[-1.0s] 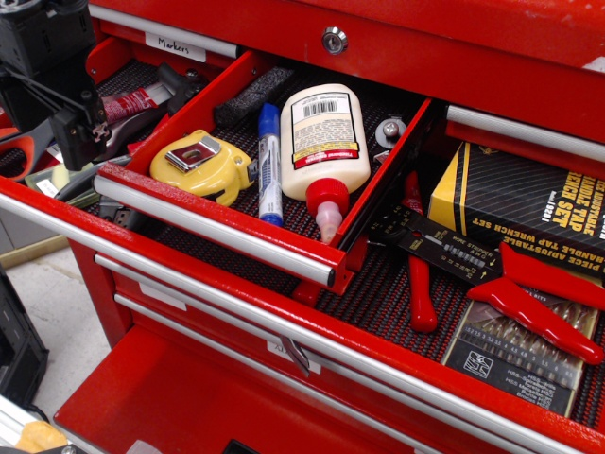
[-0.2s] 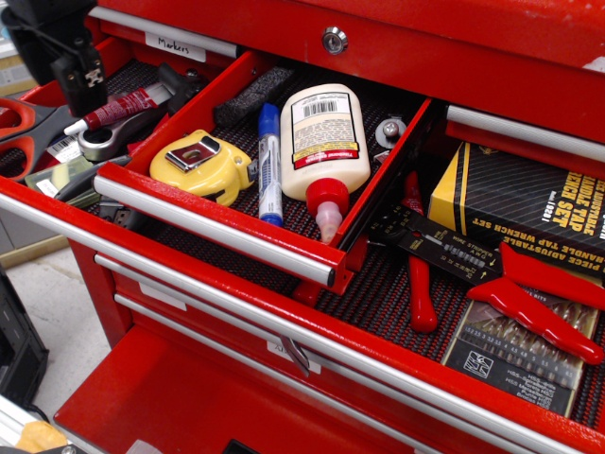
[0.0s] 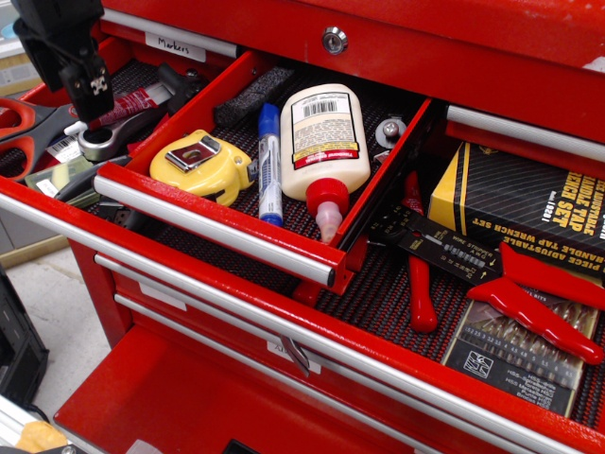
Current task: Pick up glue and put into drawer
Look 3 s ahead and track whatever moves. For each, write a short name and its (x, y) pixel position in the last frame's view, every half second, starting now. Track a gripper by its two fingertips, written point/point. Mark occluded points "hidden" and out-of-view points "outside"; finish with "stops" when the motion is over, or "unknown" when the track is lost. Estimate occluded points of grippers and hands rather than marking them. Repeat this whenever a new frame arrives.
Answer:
red glue tube with white cap: (124, 107) (122, 107) (115, 105) (132, 87) (155, 49) (237, 88) (272, 166)
black robot gripper: (92, 121)/(55, 91) (96, 134)/(68, 106) (95, 126)/(84, 113) (119, 105)/(108, 93) (145, 69)/(136, 59) (238, 109)/(216, 87) (314, 172)/(263, 134)

